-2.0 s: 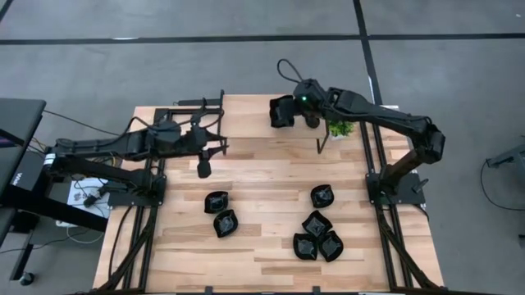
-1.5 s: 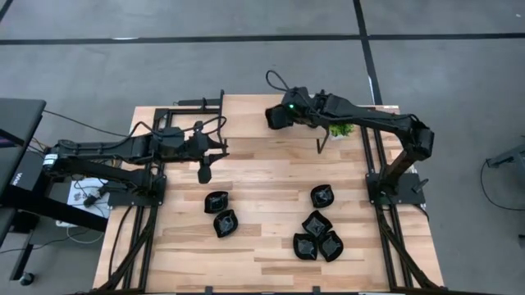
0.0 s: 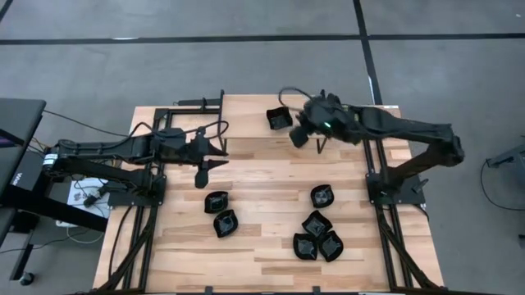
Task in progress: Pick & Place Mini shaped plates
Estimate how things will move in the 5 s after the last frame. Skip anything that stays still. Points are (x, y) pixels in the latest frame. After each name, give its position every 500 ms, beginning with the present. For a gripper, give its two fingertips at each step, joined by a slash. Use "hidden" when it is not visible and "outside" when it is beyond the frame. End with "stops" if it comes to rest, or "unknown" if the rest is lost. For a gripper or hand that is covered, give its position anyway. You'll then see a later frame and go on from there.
robot's left gripper: (228, 156)/(228, 162) (223, 183)/(223, 188) (232, 194)/(233, 199) (238, 200)/(238, 205) stops
robot's right gripper: (296, 117)/(298, 114) (321, 161)/(322, 157) (332, 197)/(333, 194) (335, 215)/(337, 213) (327, 222)/(330, 217) (324, 220)/(326, 214) (328, 219)/(328, 214) (320, 210)/(321, 205) (333, 187)/(334, 184) (327, 217)/(327, 214) (322, 228)/(324, 222)

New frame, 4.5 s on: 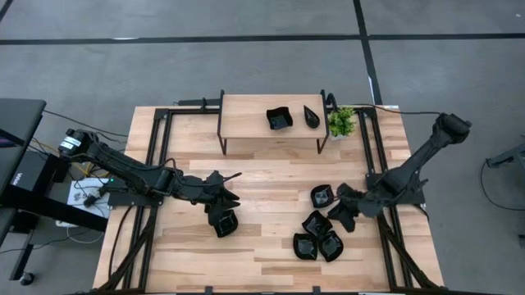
robot's right gripper: (327, 217)/(327, 214) (322, 228)/(324, 222) (322, 223)/(325, 215) (323, 224)/(326, 217) (321, 225)/(323, 219) (320, 221)/(321, 217) (320, 221)/(321, 218) (320, 220)/(320, 220) (320, 220)/(320, 220) (319, 221)/(319, 221) (316, 218)/(316, 218)

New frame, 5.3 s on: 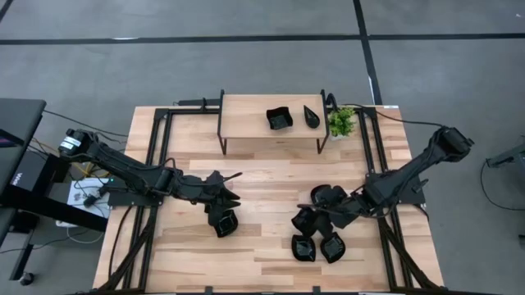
black square mini plate: (306, 221) (293, 197) (282, 168) (281, 130) (285, 104) (277, 107) (279, 113) (279, 115) stops
robot's left gripper: (240, 199)/(240, 204) (241, 195)/(241, 200) (240, 182)/(240, 188) (238, 154)/(239, 160) (236, 144)/(237, 149) (236, 144)/(238, 149) (236, 144)/(238, 149) (236, 144)/(238, 149) (236, 145)/(238, 150) (237, 155)/(238, 160) (233, 169)/(234, 173)
robot's right gripper: (313, 213)/(313, 213) (298, 193)/(299, 193) (291, 163)/(291, 163) (291, 124)/(291, 124) (294, 102)/(294, 102) (286, 105)/(287, 105) (289, 111)/(289, 111) (287, 111)/(289, 110) (287, 102)/(290, 102) (305, 111)/(307, 108) (311, 154)/(313, 152)

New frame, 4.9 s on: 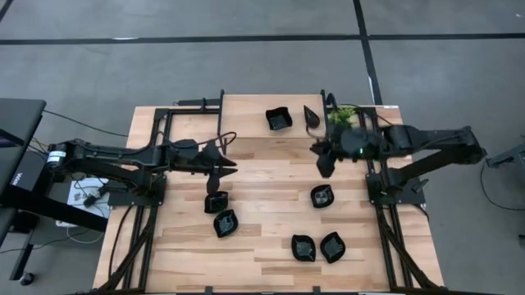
robot's left gripper: (237, 165)/(237, 170) (214, 179)/(216, 183) (210, 184)/(213, 187) (209, 195)/(211, 198) (209, 197)/(212, 200) (210, 196)/(212, 199) (211, 190)/(213, 194) (209, 189)/(213, 196) (209, 193)/(213, 200) stops
robot's right gripper: (310, 148)/(312, 145) (297, 177)/(299, 175) (286, 190)/(288, 187) stops

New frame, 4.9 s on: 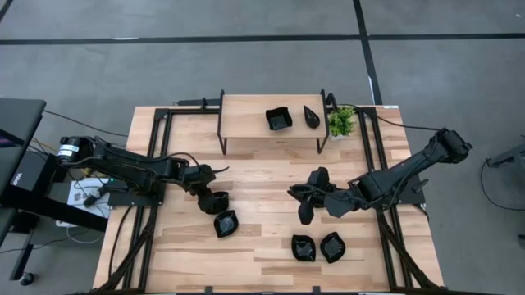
black leaf-shaped mini plate: (217, 202) (218, 203) (219, 203) (220, 203) (222, 199) (226, 192) (234, 166) (235, 126) (239, 117) stops
robot's left gripper: (210, 195)/(212, 198) (211, 196)/(212, 198) (211, 196)/(212, 197) (213, 196)/(213, 196) (214, 193)/(214, 193) (218, 186)/(218, 186) (228, 160)/(228, 160) (226, 119)/(226, 119) (231, 114)/(231, 114) (230, 109)/(231, 110) (229, 109)/(232, 111)
robot's right gripper: (288, 189)/(290, 186) (288, 189)/(290, 186) (288, 189)/(290, 186) (288, 189)/(290, 186) (288, 189)/(290, 186) (288, 189)/(290, 186) (288, 189)/(290, 186) (287, 182)/(288, 179) (285, 175)/(287, 173) stops

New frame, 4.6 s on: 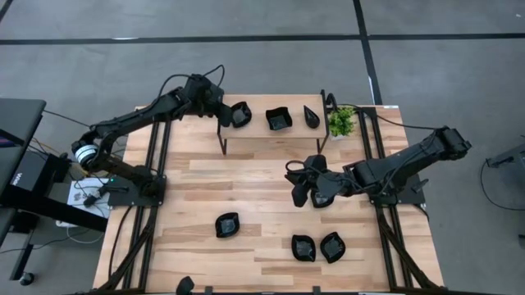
robot's left gripper: (229, 109)/(231, 110) (229, 110)/(233, 113) (221, 117)/(224, 121) (209, 166)/(211, 170) (214, 208)/(214, 214) (216, 211)/(217, 217) (219, 213)/(220, 219) (219, 212)/(221, 218) (219, 218)/(220, 224) stops
robot's right gripper: (285, 175)/(287, 173) (285, 175)/(287, 173) (285, 175)/(287, 173) (285, 177)/(287, 175) (286, 184)/(287, 181) (287, 191)/(289, 188) stops

